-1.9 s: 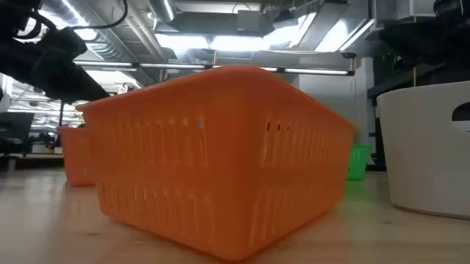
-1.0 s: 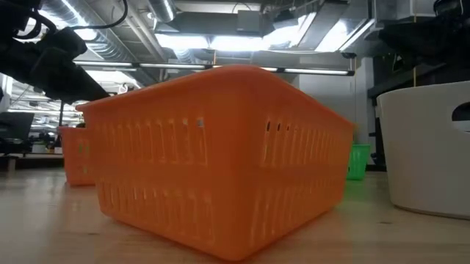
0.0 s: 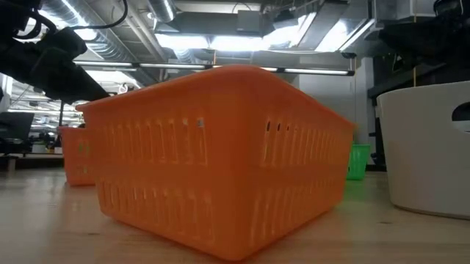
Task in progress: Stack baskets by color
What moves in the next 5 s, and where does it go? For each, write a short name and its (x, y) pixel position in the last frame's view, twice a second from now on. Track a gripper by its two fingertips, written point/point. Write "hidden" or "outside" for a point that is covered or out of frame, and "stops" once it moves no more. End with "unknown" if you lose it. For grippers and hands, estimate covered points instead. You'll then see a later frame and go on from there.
robot's right gripper: (384, 40)/(380, 43) (384, 40)/(380, 43) (384, 40)/(380, 43) (384, 40)/(380, 43) (384, 40)/(380, 43) (384, 40)/(380, 43) (386, 30)/(382, 34) (389, 21)/(384, 25) (385, 37)/(380, 41) (370, 26)/(369, 30) (336, 51)/(336, 52)

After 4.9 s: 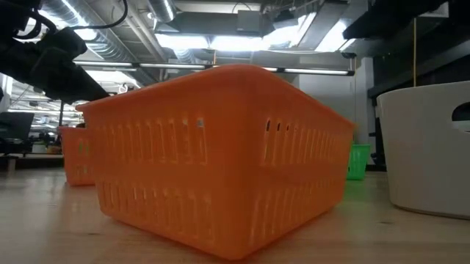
robot's left gripper: (116, 101)/(116, 101) (116, 101)/(116, 101) (116, 101)/(116, 101) (117, 100)/(117, 100) (123, 83)/(123, 83) (121, 68)/(121, 68) (112, 84)/(112, 84) (118, 88)/(118, 88) stops
robot's right gripper: (342, 44)/(342, 46) (326, 86)/(326, 87) (321, 103)/(322, 103) (321, 120)/(323, 117) (315, 116)/(318, 114) (319, 124)/(323, 125) (326, 156)/(329, 154) (279, 112)/(282, 116) (220, 110)/(221, 112) (201, 143)/(201, 142) (221, 168)/(221, 163)

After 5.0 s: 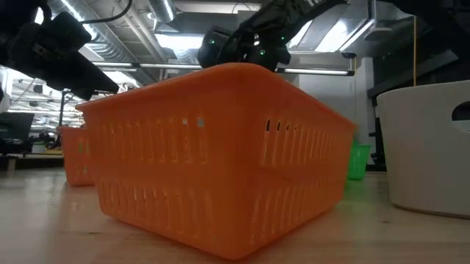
robot's right gripper: (222, 169)/(222, 165) (208, 155)/(207, 152) (209, 157)/(208, 155) (209, 147)/(209, 147) (249, 69)/(249, 69) (273, 106)/(273, 106) (275, 129)/(275, 129) (276, 133)/(275, 132) (292, 113)/(290, 115) (379, 77)/(374, 85) outside/(460, 113)

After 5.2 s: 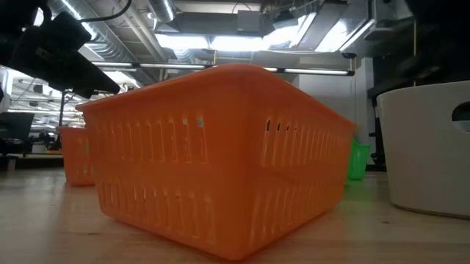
white plastic basket: (454, 150) (454, 150) (455, 150) (430, 145) (382, 3) hidden (268, 34) hidden hidden hidden hidden
robot's right gripper: outside outside outside outside (427, 23)/(427, 23) (333, 4)/(333, 4) (270, 65)/(270, 65) (274, 121)/(274, 121) (283, 133)/(283, 133) stops

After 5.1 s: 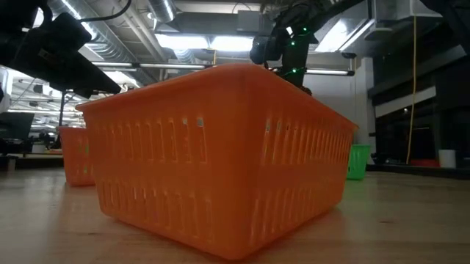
robot's right gripper: (283, 132)/(283, 131) (274, 105)/(273, 105) (308, 108)/(309, 106) (308, 123)/(309, 121) (287, 109)/(288, 109) (266, 82)/(266, 83) (255, 119)/(254, 118) (257, 125)/(256, 123) (251, 122)/(250, 121) (251, 123)/(250, 121) (256, 133)/(256, 131)

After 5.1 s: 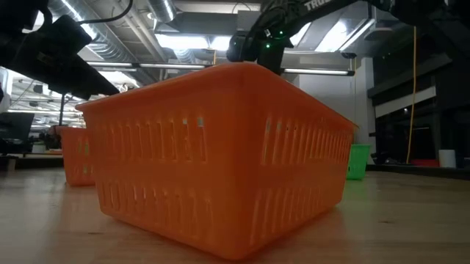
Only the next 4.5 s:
white plastic basket: hidden hidden hidden (259, 65) (251, 87) hidden hidden hidden hidden hidden
robot's right gripper: (255, 132)/(255, 131) (249, 119)/(249, 119) (245, 115)/(245, 115) (264, 66)/(264, 66) (253, 86)/(253, 86) (246, 109)/(246, 109) (248, 117)/(248, 117) (247, 130)/(248, 130) (251, 113)/(252, 114) (342, 123)/(342, 124)

